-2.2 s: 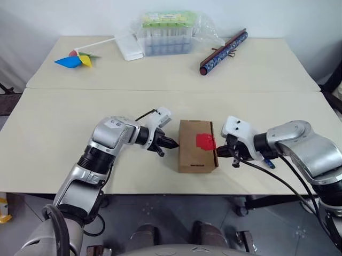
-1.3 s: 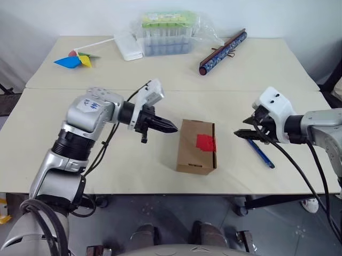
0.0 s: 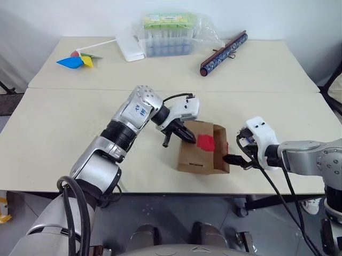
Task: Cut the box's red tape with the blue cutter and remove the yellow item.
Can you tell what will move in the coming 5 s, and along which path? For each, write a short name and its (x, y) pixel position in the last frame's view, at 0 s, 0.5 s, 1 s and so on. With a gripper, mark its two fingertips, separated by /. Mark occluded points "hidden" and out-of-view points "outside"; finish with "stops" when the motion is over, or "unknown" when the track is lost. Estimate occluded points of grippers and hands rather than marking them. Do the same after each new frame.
cardboard box with red tape: (203, 148) (202, 147) (202, 147) (202, 147) (202, 147) (201, 146) (199, 146) (199, 145) (200, 142) (202, 136) (199, 130)
left gripper: (194, 143)/(196, 141) (194, 140)/(196, 138) (194, 139)/(196, 138) (194, 139)/(196, 138) (194, 139)/(195, 137) (192, 138)/(194, 136) (191, 138)/(192, 136) (191, 137)/(192, 135) (190, 136)/(191, 134) (186, 136)/(187, 134) (177, 143)/(178, 141)
right gripper: (222, 158)/(238, 149) (229, 165)/(245, 155) (229, 148)/(245, 139) (229, 163)/(245, 154) (224, 165)/(238, 158) (216, 149)/(216, 147) (209, 148)/(210, 147) (211, 153)/(212, 151) (212, 148)/(213, 146) (213, 138)/(214, 136) (207, 127)/(207, 125)

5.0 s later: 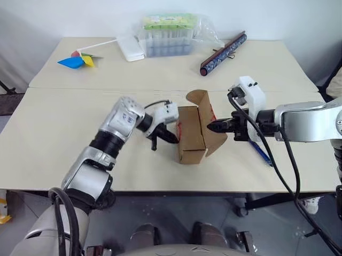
cardboard box with red tape: (199, 130) (194, 129) (194, 129) (197, 130) (199, 133) (203, 141) (206, 141) (210, 138) (213, 137) stops
yellow plush toy: hidden hidden hidden (182, 130) (178, 131) (184, 137) (188, 138) (190, 138) stops
left gripper: (177, 143)/(178, 141) (172, 113)/(172, 111) (191, 135)/(192, 133) (177, 129)/(178, 127) (166, 130)/(167, 127) (168, 140)/(169, 138) (170, 145)/(171, 143) (171, 148)/(170, 143) (166, 141)/(161, 125) (174, 136)/(174, 118) (191, 146)/(196, 127)
right gripper: (207, 127)/(207, 125) (204, 127)/(204, 125) (205, 126)/(205, 124) (216, 128)/(217, 126) (229, 137)/(230, 135) (230, 146)/(231, 144) (225, 150)/(226, 148) (224, 146)/(230, 141) (243, 138)/(261, 122) (246, 142)/(262, 120) (235, 158)/(248, 130)

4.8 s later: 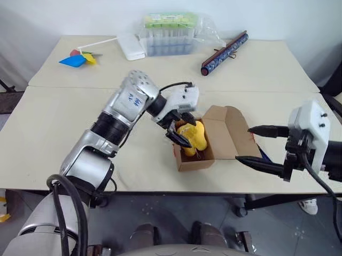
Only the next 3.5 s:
cardboard box with red tape: (213, 139) (213, 139) (214, 139) (210, 139) (205, 139) (205, 139) stops
yellow plush toy: (192, 138) (191, 137) (191, 136) (198, 119) (162, 97) (120, 109) (111, 115) (111, 113)
left gripper: (191, 147)/(196, 125) (191, 144)/(195, 130) (192, 140)/(195, 133) (200, 119)/(200, 114) (164, 97)/(164, 93) (122, 109)/(123, 106) (120, 120)/(105, 109) (133, 117)/(116, 99)
right gripper: (235, 158)/(247, 130) (234, 158)/(249, 131) (234, 156)/(251, 129) (238, 147)/(255, 119) (240, 140)/(252, 110) (231, 132)/(236, 103) (224, 123)/(227, 95) (229, 126)/(232, 99)

